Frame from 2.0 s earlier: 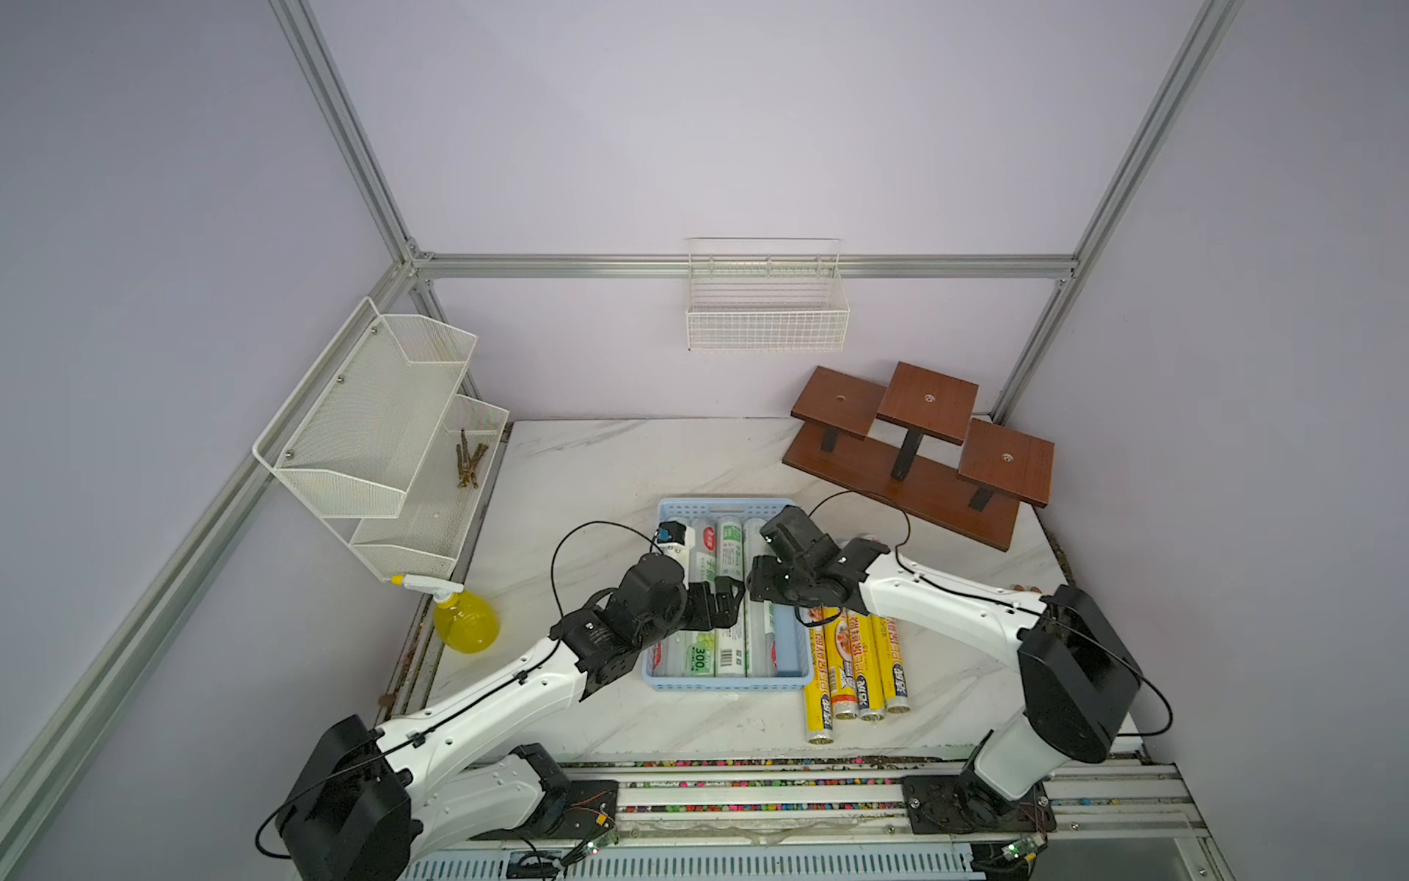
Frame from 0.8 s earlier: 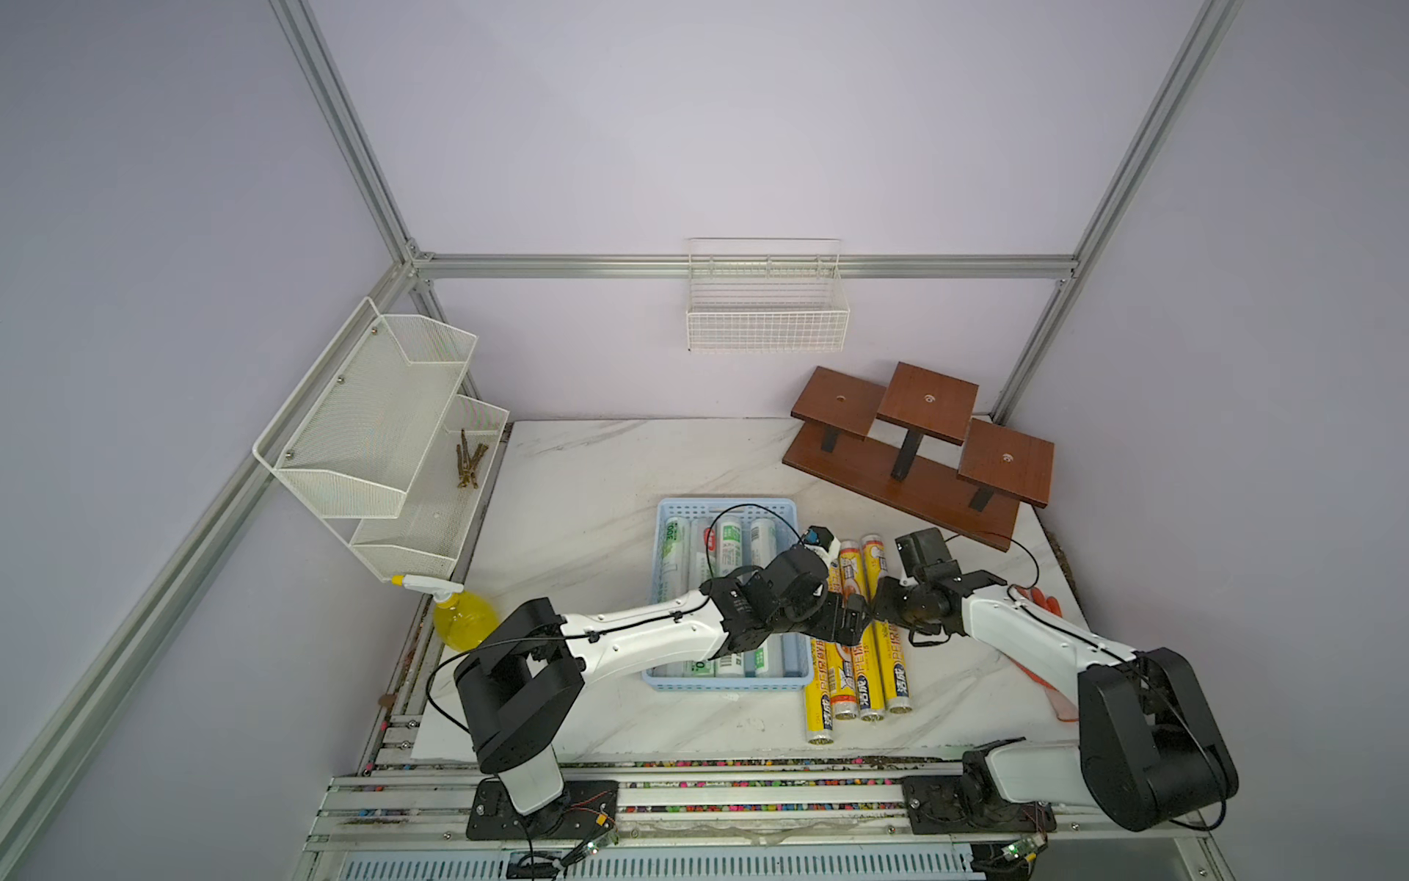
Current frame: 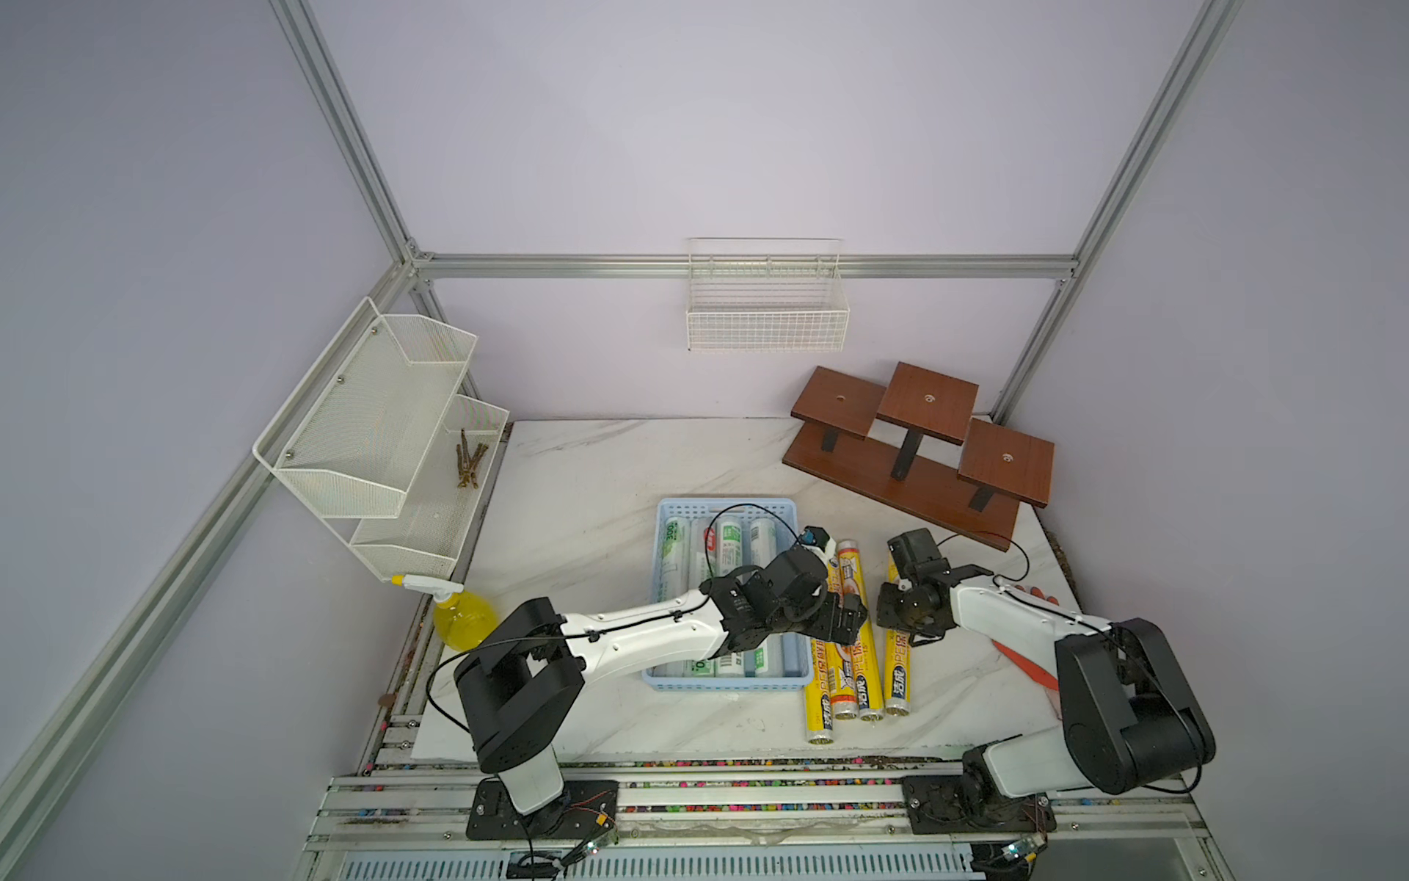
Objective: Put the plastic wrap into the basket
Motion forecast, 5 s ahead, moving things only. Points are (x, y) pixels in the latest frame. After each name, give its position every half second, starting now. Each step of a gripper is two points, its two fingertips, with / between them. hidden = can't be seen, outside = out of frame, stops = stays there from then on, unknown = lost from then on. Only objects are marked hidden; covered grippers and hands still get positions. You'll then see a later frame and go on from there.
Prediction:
yellow plastic wrap roll: (896, 626) (907, 626) (892, 581) (801, 577) (794, 584) (787, 591) stops
robot's left gripper: (812, 602)/(866, 616) (808, 600)/(862, 613) (760, 586)/(816, 596) (716, 585)/(772, 586) (686, 583)/(743, 577) (687, 585)/(743, 580) (687, 586)/(744, 581) (689, 587)/(745, 582) (729, 586)/(784, 589) (788, 591)/(843, 603) (791, 602)/(846, 617)
robot's right gripper: (883, 614)/(907, 620) (894, 612)/(918, 618) (874, 568)/(895, 575) (783, 567)/(804, 570) (763, 570)/(785, 572) (769, 572)/(792, 573) (765, 580)/(792, 579) (765, 583)/(786, 583) (834, 545)/(861, 553) (854, 592)/(882, 600) (851, 614)/(878, 619)

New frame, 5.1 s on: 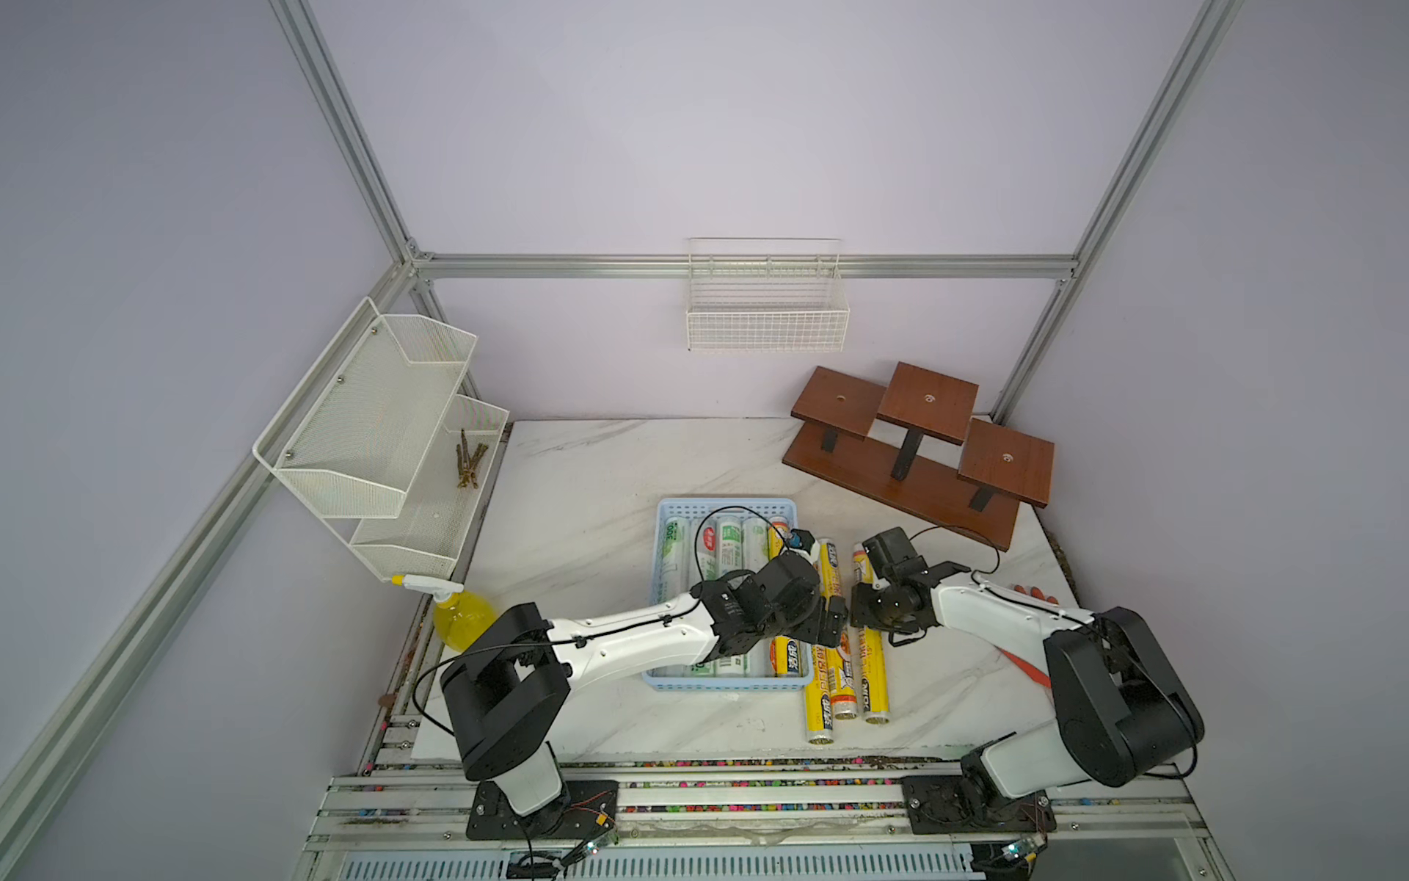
yellow plastic wrap roll: (867, 630) (872, 632) (878, 637) (850, 624) (800, 600) (750, 575) (713, 575) (692, 581) (689, 585) stops
robot's left gripper: (792, 601)/(847, 616) (783, 593)/(839, 605) (774, 596)/(830, 608) (766, 589)/(823, 600) (717, 576)/(777, 582) (636, 585)/(696, 581) (631, 598)/(686, 590) (621, 611)/(676, 601) (621, 612)/(676, 601) (623, 612)/(677, 601) (649, 607)/(700, 598)
robot's right gripper: (852, 613)/(880, 618) (856, 617)/(882, 620) (858, 618)/(881, 620) (873, 596)/(898, 600) (800, 567)/(819, 571) (731, 553)/(747, 559) (688, 557)/(704, 564) (673, 567)/(690, 573) (679, 567)/(699, 574) (676, 568)/(697, 575) (713, 538)/(736, 545)

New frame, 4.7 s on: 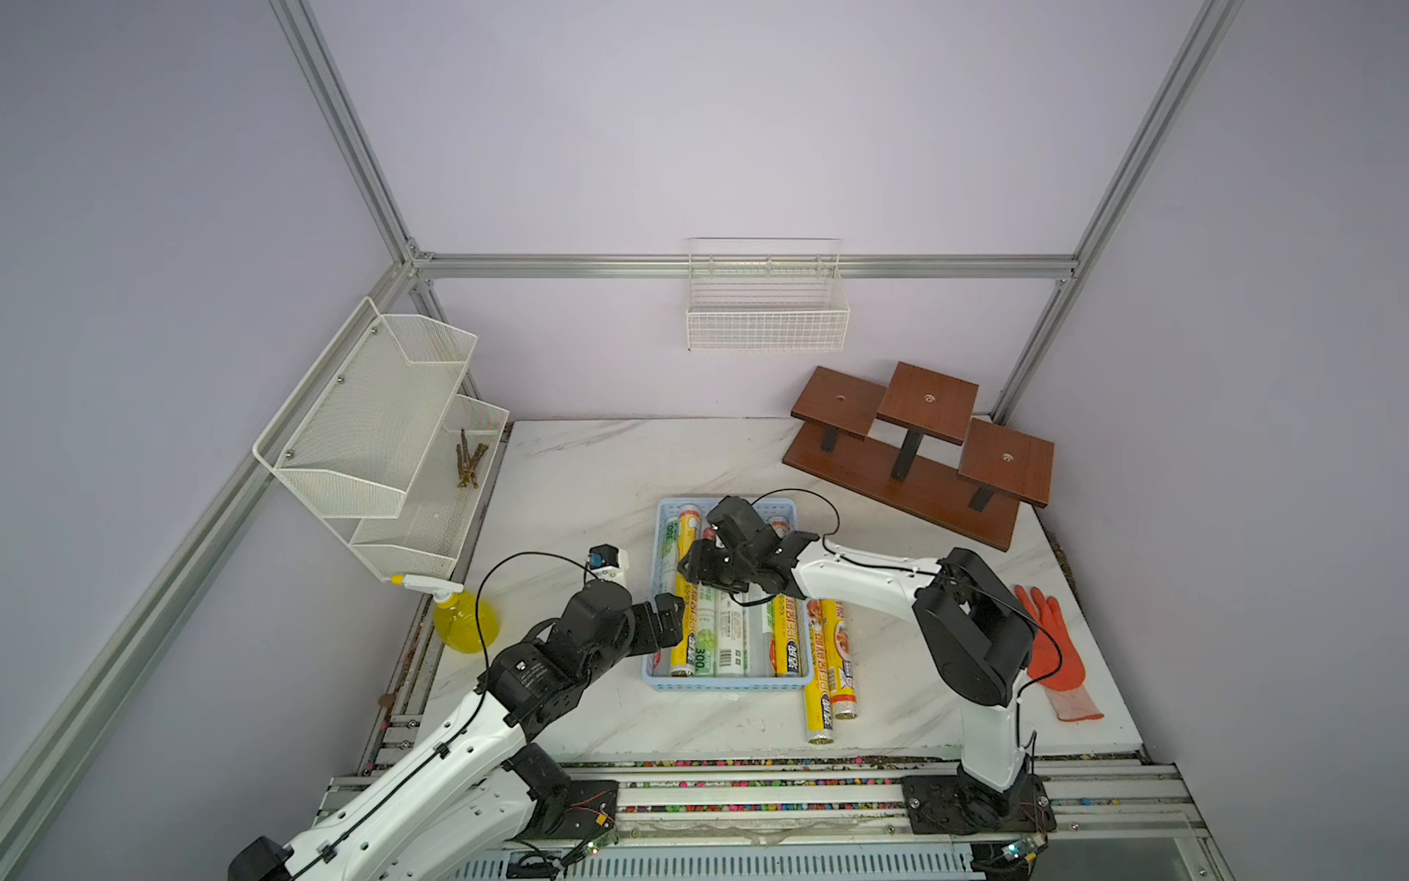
yellow plastic wrap roll: (837, 626) (837, 626) (837, 626) (841, 628) (849, 631) (853, 633) (855, 634) (863, 620) (849, 596) (818, 573) (776, 571)
robot's left gripper: (629, 613)/(683, 603) (682, 602)/(734, 598) (758, 591)/(813, 598) (770, 588)/(825, 597) (772, 586)/(827, 596) (772, 590)/(827, 601) (769, 594)/(824, 605) (768, 593)/(823, 603) (751, 588)/(807, 597) (723, 574)/(781, 579) (691, 577)/(751, 581)
robot's right gripper: (677, 568)/(700, 575) (781, 517)/(805, 528) (826, 564)/(853, 572) (827, 609)/(855, 613) (835, 624)/(865, 626) (836, 631)/(865, 631) (840, 629)/(864, 629) (850, 615)/(874, 616) (833, 591)/(855, 594) (803, 559)/(819, 565) (757, 568)/(773, 575)

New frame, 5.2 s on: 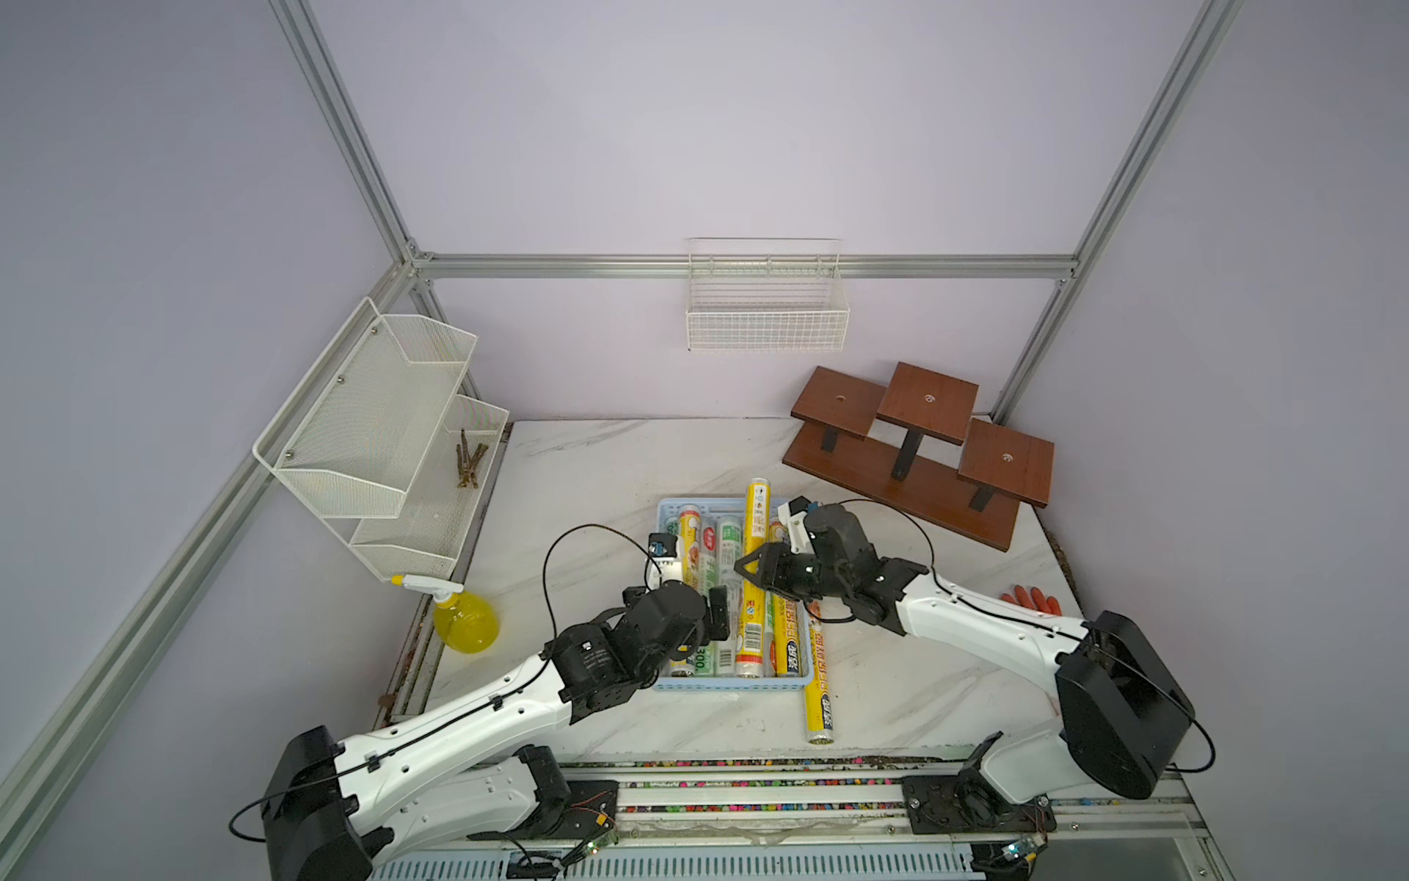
yellow plastic wrap roll: (753, 575) (731, 581) (722, 587) stops
yellow plastic wrap roll: (815, 648) (815, 648) (815, 648) (815, 648) (815, 648) (815, 648) (815, 648) (815, 648) (816, 646) (843, 644) (850, 642)
robot's left gripper: (665, 589)/(725, 590) (654, 600)/(714, 601) (654, 606)/(713, 607) (652, 605)/(712, 605) (656, 608)/(716, 609) (684, 599)/(743, 603) (738, 594)/(795, 603) (762, 595)/(818, 606) stops
robot's right gripper: (735, 567)/(751, 574) (713, 573)/(729, 580) (703, 581)/(719, 589) (699, 580)/(717, 588) (707, 578)/(729, 586) (759, 542)/(784, 551) (824, 571)/(852, 581) (817, 615)/(843, 621) (807, 632)/(832, 637) (835, 628)/(866, 633) (827, 637)/(859, 642)

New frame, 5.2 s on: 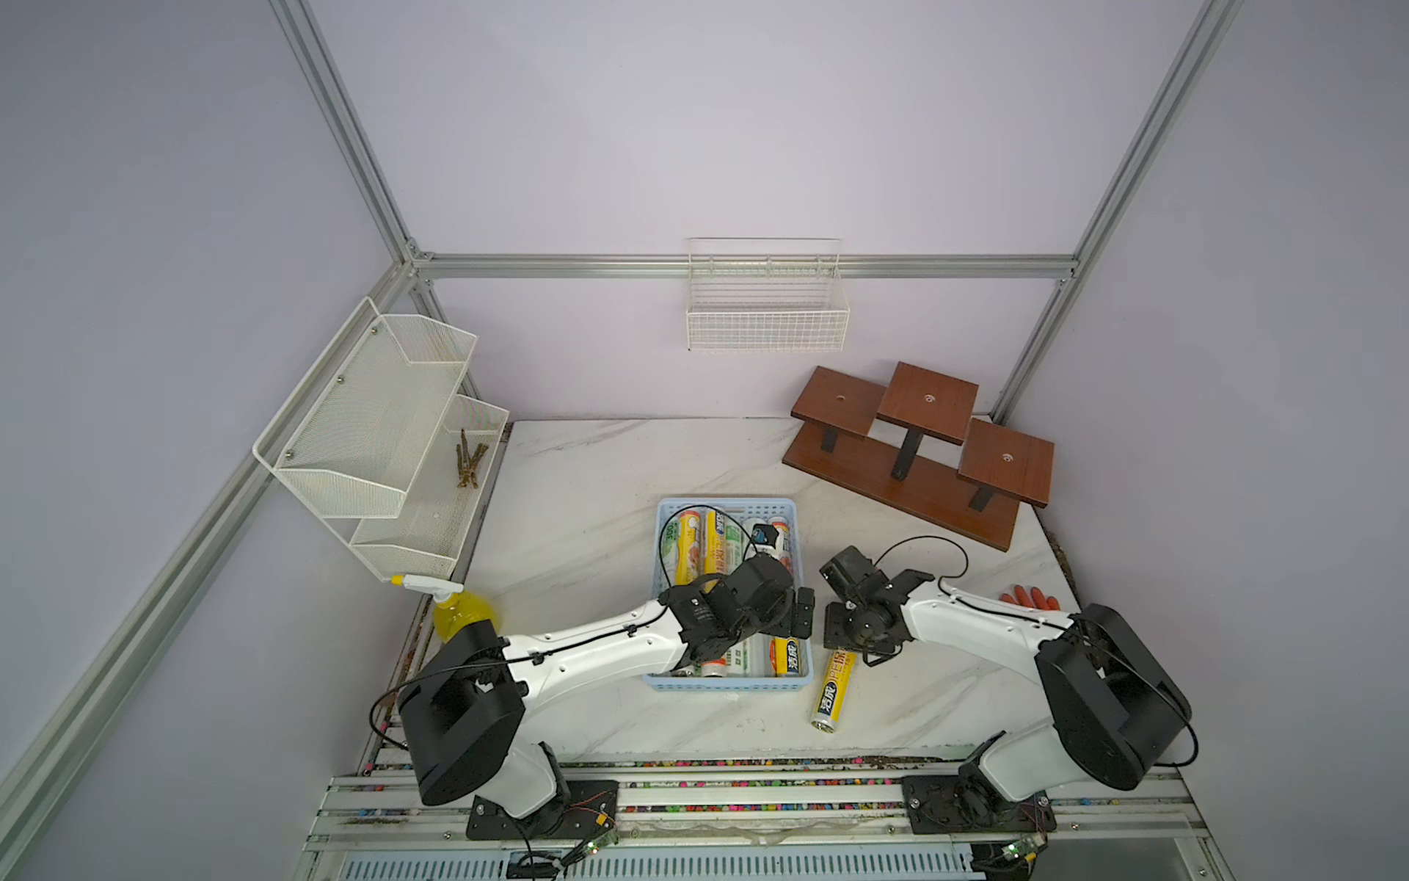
yellow plastic wrap roll: (850, 641) (848, 638) (855, 628) (860, 605) (838, 587) (804, 581) (778, 579) (759, 581) (749, 588) stops
robot's left gripper: (758, 592)/(814, 603) (755, 590)/(812, 600) (755, 589)/(811, 599) (750, 588)/(807, 597) (736, 584)/(794, 592) (704, 588)/(764, 595) (688, 591)/(748, 595) (683, 594)/(743, 596) (677, 599)/(737, 599) stops
robot's right gripper: (830, 636)/(861, 641) (833, 627)/(863, 632) (842, 623)/(865, 627) (850, 586)/(873, 592) (818, 569)/(837, 575) (785, 564)/(802, 571) (761, 563)/(777, 571) (741, 566)/(758, 573) (732, 576)/(749, 581) stops

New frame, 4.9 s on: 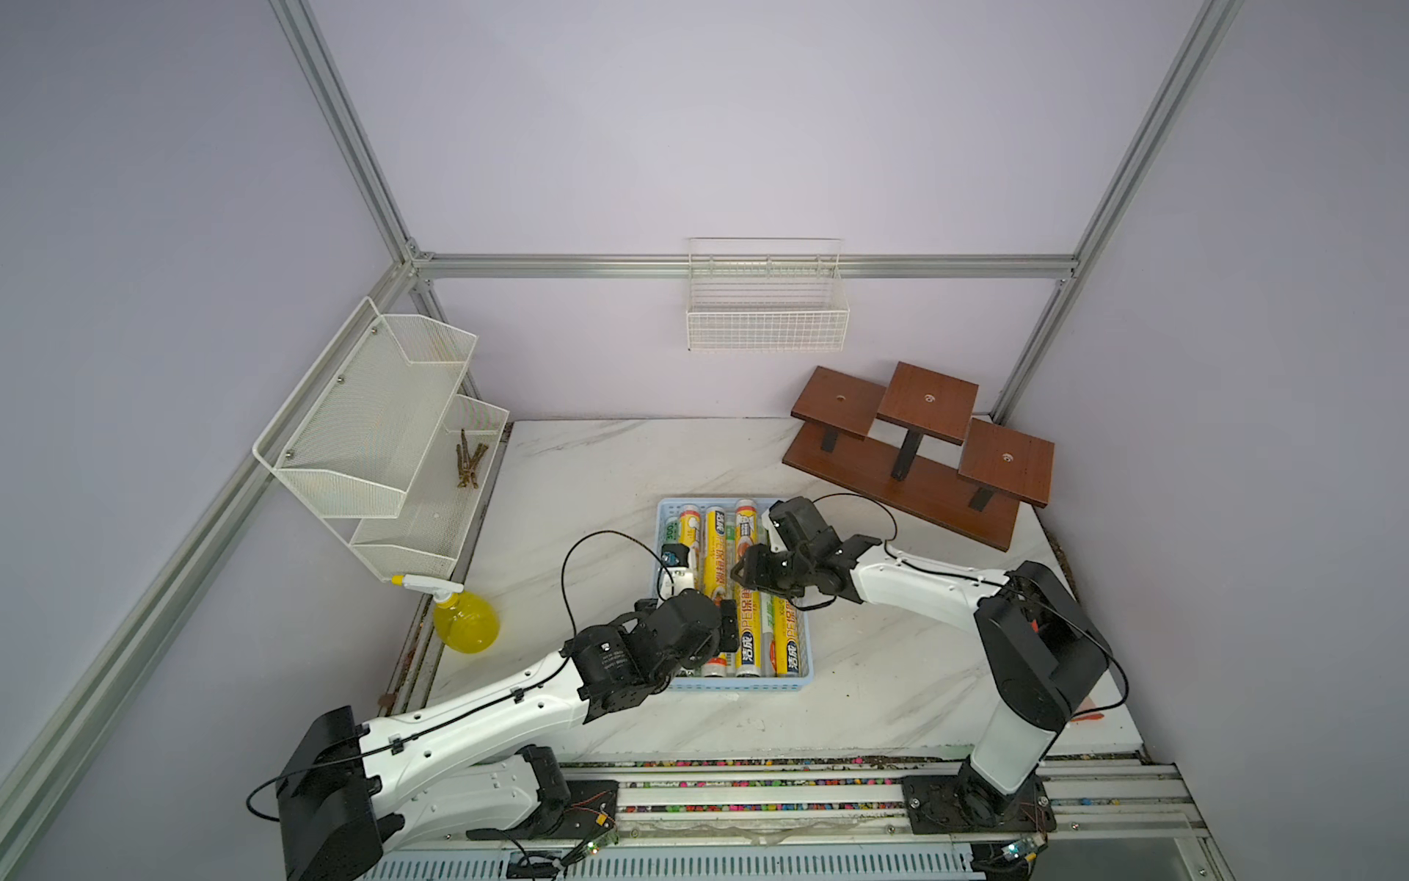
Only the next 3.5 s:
robot's left gripper: (676, 605)/(735, 606) (675, 605)/(735, 606) (661, 598)/(722, 599) (579, 560)/(643, 550) (526, 563)/(585, 553) (530, 551)/(588, 546) (526, 547)/(581, 539) (524, 544)/(579, 535)
robot's right gripper: (731, 575)/(752, 581) (754, 547)/(780, 554) (839, 542)/(883, 552) (897, 538)/(954, 550) (882, 542)/(937, 543) (895, 536)/(951, 539) (898, 519)/(953, 524) (897, 524)/(952, 530)

